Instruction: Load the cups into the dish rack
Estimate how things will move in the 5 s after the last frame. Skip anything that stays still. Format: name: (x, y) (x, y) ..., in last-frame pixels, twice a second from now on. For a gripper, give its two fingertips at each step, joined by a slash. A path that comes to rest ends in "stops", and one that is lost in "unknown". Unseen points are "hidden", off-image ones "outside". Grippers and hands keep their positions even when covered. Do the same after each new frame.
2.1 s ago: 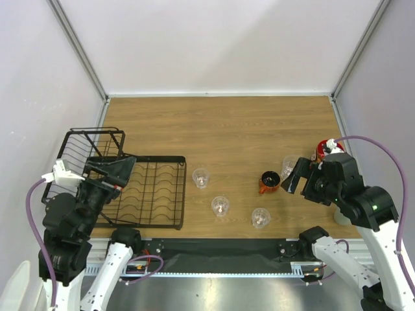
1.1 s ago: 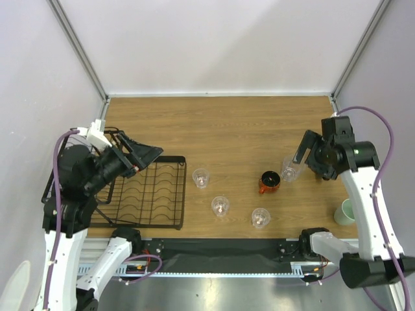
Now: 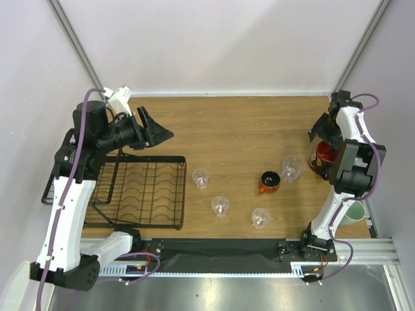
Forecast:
black mug with skull pattern: (326, 159) (326, 155) (318, 133) (263, 105) (212, 107) (207, 119) (209, 131) (208, 137) (210, 135) (193, 140) (170, 151)
robot's left gripper: (160, 136)/(172, 134) (156, 136)/(174, 132) (158, 147)/(171, 143) (174, 140)/(185, 138) (178, 147)/(188, 149) (189, 156)/(201, 160) (196, 158)/(204, 164) (212, 160)/(221, 164) (216, 160)/(218, 161) (202, 168)/(204, 168) (170, 170)/(174, 170)
robot's right gripper: (313, 142)/(328, 152) (318, 148)/(320, 150) (316, 118)/(317, 118) (260, 89)/(260, 90) (219, 81)/(218, 82) (211, 106)/(210, 107) (216, 122)/(216, 123) (213, 121)/(213, 123) (215, 120)/(215, 121) (220, 125)/(221, 145) (256, 150)/(262, 168)

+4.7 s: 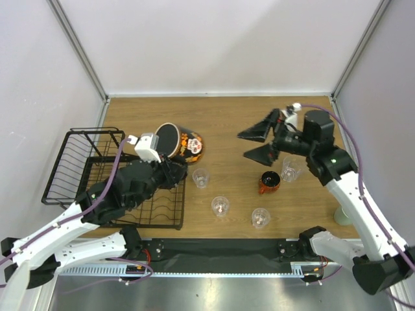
black mug with skull pattern: (180, 144) (162, 158) (157, 165) (152, 166) (147, 167) (138, 168) (135, 168) stops
robot's left gripper: (182, 167)/(185, 167) (162, 177)/(166, 176) (159, 185)/(162, 185) (153, 187)/(156, 186) (147, 186)/(156, 182) (145, 186)/(148, 185) (139, 184)/(142, 182) (137, 188)/(153, 176) (150, 187)/(168, 177) (166, 186)/(186, 181) (186, 190)/(201, 187)
robot's right gripper: (238, 135)/(243, 153) (260, 154)/(265, 172) (263, 160)/(269, 179) (264, 162)/(269, 180) (262, 161)/(268, 180) (261, 163)/(267, 180) (261, 164)/(267, 181) (262, 164)/(269, 180) (262, 164)/(269, 180) (263, 169)/(273, 185) (261, 182)/(277, 196)

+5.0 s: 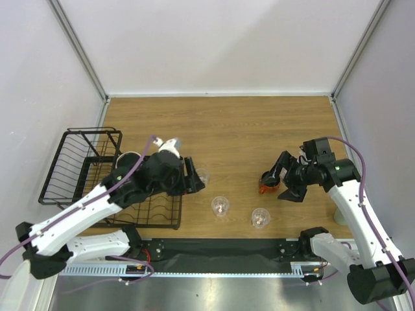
small orange mug: (269, 182) (269, 182) (269, 182) (269, 182) (269, 182) (264, 177) (267, 153) (241, 138) (234, 140) (238, 140) (240, 141)
robot's left gripper: (188, 188)/(203, 185) (236, 164)/(251, 167) (249, 173)/(262, 177) (253, 176)/(265, 178) (253, 178)/(262, 179) (256, 179)/(256, 179) (257, 155)/(257, 155) (237, 140)/(237, 140) (233, 145)/(233, 145) (239, 147)/(239, 147) (243, 147)/(243, 147)
robot's right gripper: (262, 182)/(278, 196) (273, 192)/(292, 205) (277, 199)/(297, 212) (281, 197)/(301, 209) (280, 199)/(300, 210) (279, 203)/(299, 213) (275, 202)/(295, 210) (256, 166)/(264, 169) (242, 160)/(246, 161) (233, 161)/(237, 163) (235, 160)/(236, 161)

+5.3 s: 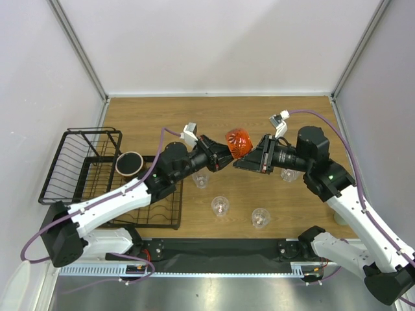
small orange mug: (239, 143) (237, 145) (225, 150) (181, 161) (161, 165) hidden hidden hidden hidden (161, 168) (161, 168)
robot's left gripper: (240, 151)/(241, 150) (226, 163)/(231, 153) (186, 158)/(194, 153) (136, 163)/(145, 158) (121, 170)/(131, 167) (104, 174)/(115, 174) (102, 176)/(116, 176) (101, 177)/(114, 177) (103, 174)/(119, 174) (112, 167)/(131, 171) (143, 164)/(163, 172)
robot's right gripper: (234, 163)/(235, 163) (235, 164)/(235, 165) (225, 167)/(226, 167) (185, 178)/(187, 177) (159, 183)/(161, 183) (163, 188)/(165, 187) (170, 183)/(172, 182) (163, 184)/(173, 180) (163, 186)/(174, 182) (175, 169)/(189, 166) (271, 164)/(281, 171)

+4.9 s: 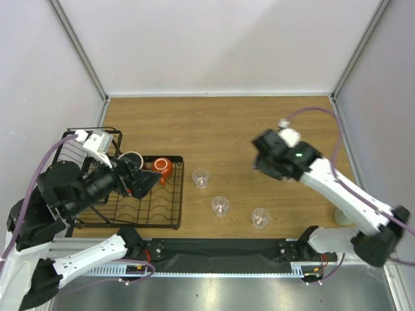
pale green cup: (350, 212) (350, 212) (350, 212) (349, 212) (348, 212) (351, 140) (241, 132) (207, 138) (196, 135) (186, 136) (179, 142)
robot's left gripper: (141, 164)/(161, 172) (155, 163)/(175, 174) (159, 163)/(178, 175) (157, 165)/(176, 177) (157, 169)/(174, 180) (166, 176)/(181, 187) (171, 178)/(184, 190) (154, 163)/(165, 172) (166, 148)/(173, 143) (172, 138)/(175, 131) (174, 137)/(176, 130)
robot's right gripper: (257, 165)/(269, 171) (327, 181)/(332, 192) (348, 190)/(353, 201) (343, 201)/(347, 207) (342, 204)/(342, 204) (355, 131)/(355, 131) (250, 124)/(250, 124) (210, 138)/(210, 138) (201, 132)/(201, 132) (197, 136)/(197, 136) (191, 139)/(191, 139)

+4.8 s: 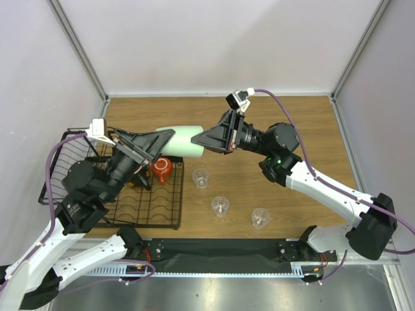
pale green cup: (180, 141) (178, 144) (172, 152) (164, 168) (164, 189) (165, 194) stops
robot's left gripper: (173, 136)/(175, 130) (173, 139)/(175, 133) (157, 143)/(166, 137) (150, 165)/(167, 162) (152, 183)/(169, 180) (156, 187)/(172, 183) (155, 187)/(172, 182) (149, 185)/(172, 177) (140, 169)/(160, 157) (145, 166)/(162, 156) (149, 167)/(164, 158)
robot's right gripper: (191, 139)/(191, 139) (190, 140)/(190, 140) (199, 144)/(208, 150) (254, 155)/(268, 163) (255, 158)/(268, 167) (257, 159)/(270, 168) (256, 159)/(269, 169) (258, 161)/(272, 171) (272, 158)/(288, 164) (272, 157)/(295, 161) (272, 161)/(290, 163)

